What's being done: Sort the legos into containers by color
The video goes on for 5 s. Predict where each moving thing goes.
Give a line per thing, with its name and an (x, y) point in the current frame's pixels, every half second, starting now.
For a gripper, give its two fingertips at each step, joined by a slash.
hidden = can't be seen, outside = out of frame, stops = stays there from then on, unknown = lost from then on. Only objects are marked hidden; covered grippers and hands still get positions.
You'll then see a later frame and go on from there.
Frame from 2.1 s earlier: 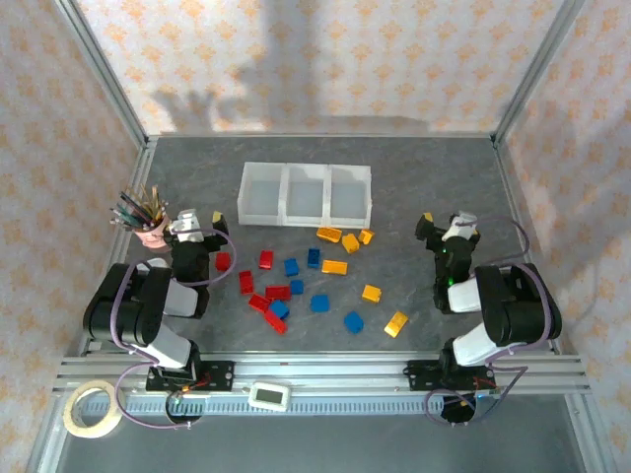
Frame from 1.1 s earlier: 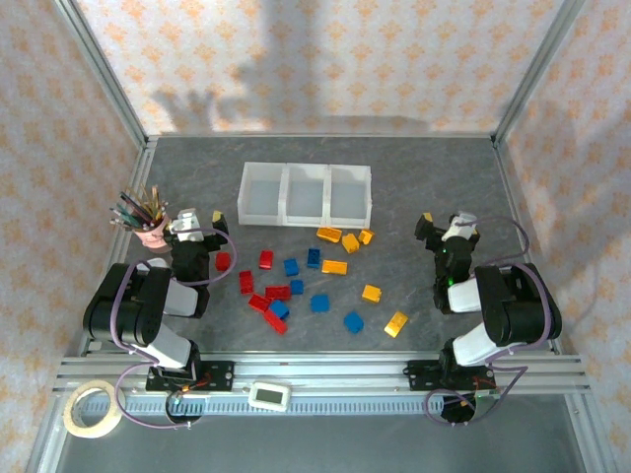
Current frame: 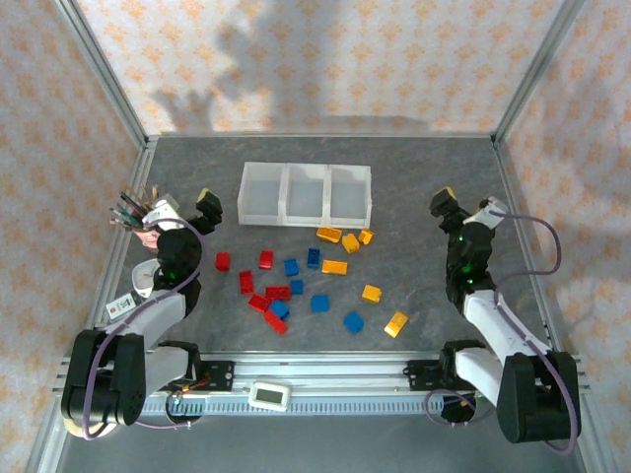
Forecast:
long yellow lego brick: (329, 235) (329, 235) (329, 235) hidden hidden hidden hidden hidden hidden hidden (273, 195)
robot's left gripper: (178, 204)/(207, 190) (222, 209)/(247, 195) (276, 228)/(307, 221) (311, 238)/(343, 240) (310, 238)/(339, 246) (314, 232)/(340, 239) (318, 232)/(336, 237) (317, 242)/(335, 248) (278, 210)/(298, 209) (247, 189)/(264, 184) (247, 185)/(273, 178)
robot's right gripper: (451, 188)/(480, 207) (425, 196)/(452, 213) (389, 219)/(418, 230) (378, 235)/(408, 245) (377, 233)/(407, 243) (377, 234)/(407, 244) (377, 234)/(407, 244) (376, 230)/(406, 239) (357, 221)/(388, 227) (343, 217)/(374, 223) (342, 208)/(374, 214)

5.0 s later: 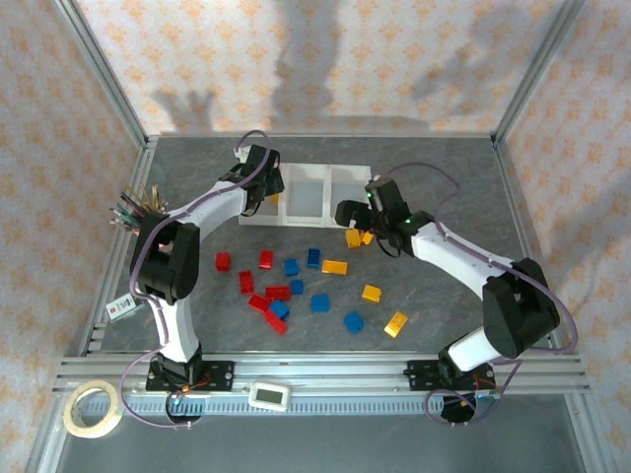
long yellow lego brick: (273, 195) (259, 204) hidden (259, 204) (259, 204) (259, 204) (259, 204) (259, 204) (259, 204) (259, 204) hidden
long yellow lego brick: (334, 267) (334, 267) (334, 267) (334, 267) hidden hidden hidden (338, 266) (339, 264) (319, 230) (290, 193)
robot's left gripper: (247, 185)/(273, 178) (254, 189)/(284, 183) (292, 226)/(322, 235) (330, 256)/(353, 279) (339, 255)/(355, 279) (335, 258)/(349, 281) (336, 262)/(348, 282) (334, 268)/(344, 281) (336, 271)/(341, 277) (332, 243)/(338, 248) (265, 189)/(273, 188)
robot's right gripper: (342, 208)/(374, 214) (352, 212)/(385, 218) (378, 231)/(410, 242) (390, 245)/(420, 259) (393, 244)/(423, 259) (393, 244)/(423, 259) (393, 244)/(423, 258) (392, 244)/(421, 258) (392, 243)/(421, 257) (389, 220)/(420, 233) (355, 214)/(386, 222)

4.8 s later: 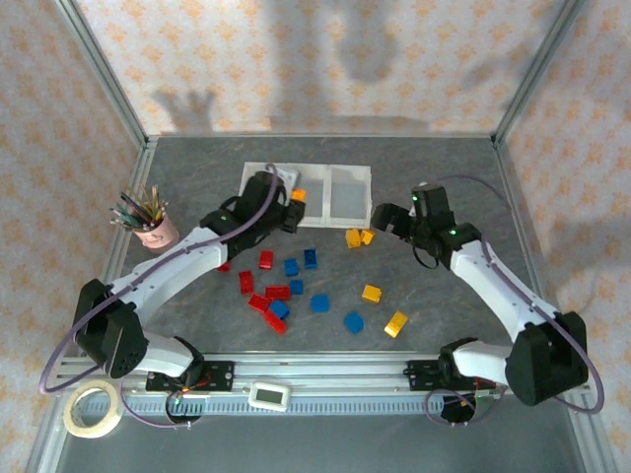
long yellow lego brick: (294, 194) (286, 193) (278, 191) (269, 189) stops
robot's left gripper: (294, 204)/(302, 206) (263, 183)/(270, 181) (259, 182)/(273, 179) (256, 177)/(277, 173) (303, 225)/(330, 221) (344, 247)/(373, 243) (342, 243)/(371, 239) (336, 236)/(359, 233) (340, 237)/(360, 235) (345, 238)/(356, 238) (330, 240)/(341, 240)
robot's right gripper: (378, 212)/(409, 224) (345, 212)/(375, 220) (344, 208)/(375, 216) (352, 205)/(383, 213) (384, 230)/(415, 241) (392, 236)/(422, 249) (395, 235)/(425, 249) (395, 234)/(425, 249) (395, 233)/(424, 247) (395, 231)/(424, 245) (390, 223)/(420, 235)

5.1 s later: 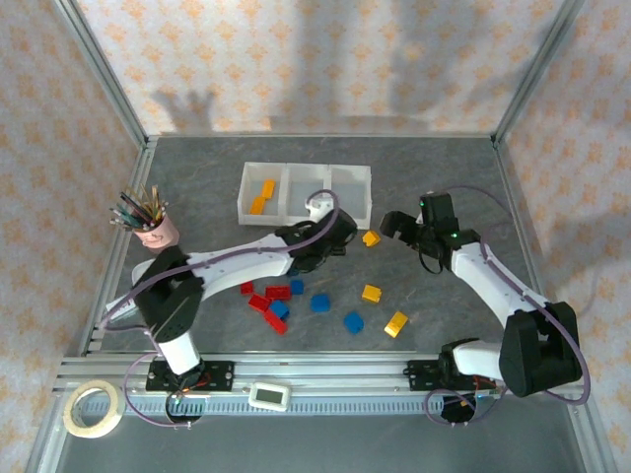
robot's left gripper: (325, 234)/(336, 234) (260, 191)/(270, 188) (256, 184)/(274, 181) (254, 177)/(276, 172) (300, 207)/(323, 206) (353, 229)/(376, 234) (365, 233)/(389, 242) (365, 232)/(388, 242) (371, 235)/(382, 240) (371, 238)/(380, 241) (347, 221)/(356, 223)
robot's right gripper: (387, 221)/(417, 233) (354, 223)/(384, 231) (354, 216)/(384, 225) (364, 209)/(394, 219) (389, 221)/(419, 235) (413, 225)/(440, 244) (413, 226)/(440, 245) (413, 226)/(439, 245) (413, 226)/(439, 245) (413, 224)/(440, 243) (400, 221)/(428, 236)

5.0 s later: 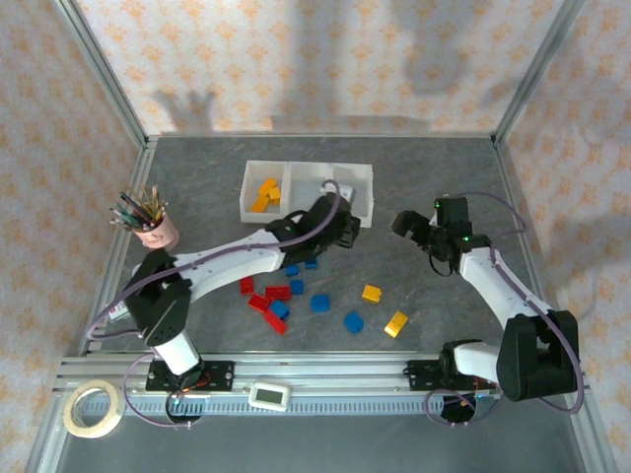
robot's left gripper: (346, 220)/(355, 222) (274, 183)/(284, 181) (264, 185)/(274, 183) (258, 179)/(277, 175) (309, 228)/(332, 227) (350, 289)/(378, 293) (366, 291)/(395, 295) (366, 291)/(380, 292) (364, 270)/(379, 270) (293, 215)/(307, 211) (253, 194)/(265, 189)
robot's right gripper: (399, 220)/(427, 236) (360, 228)/(389, 237) (360, 223)/(390, 232) (363, 219)/(394, 228) (381, 233)/(412, 245) (403, 245)/(433, 262) (410, 245)/(439, 265) (406, 245)/(435, 263) (399, 244)/(426, 261) (359, 237)/(387, 244) (351, 226)/(377, 231)

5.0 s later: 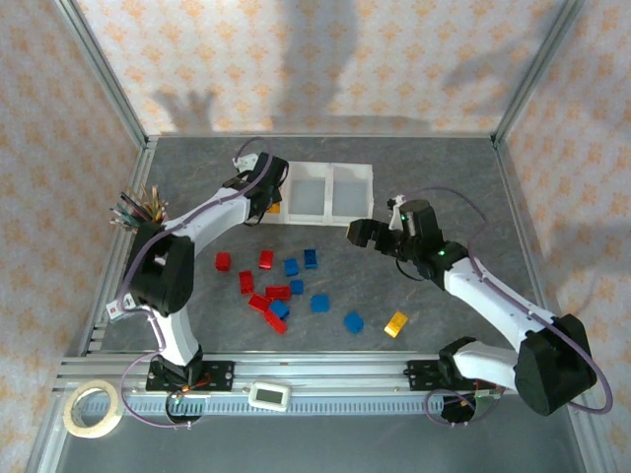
robot's left gripper: (253, 194)/(265, 189) (253, 186)/(274, 180) (281, 201)/(308, 195) (342, 268)/(368, 269) (383, 309)/(410, 317) (388, 317)/(411, 328) (390, 316)/(400, 322) (368, 258)/(379, 261) (268, 190)/(278, 187) (258, 181)/(276, 177) (261, 190)/(284, 185)
robot's right gripper: (351, 226)/(377, 231) (352, 215)/(380, 221) (366, 221)/(397, 229) (396, 243)/(426, 259) (415, 239)/(442, 260) (414, 234)/(440, 256) (411, 236)/(437, 256) (400, 226)/(427, 243) (346, 226)/(374, 236) (346, 222)/(373, 231) (345, 225)/(374, 230)

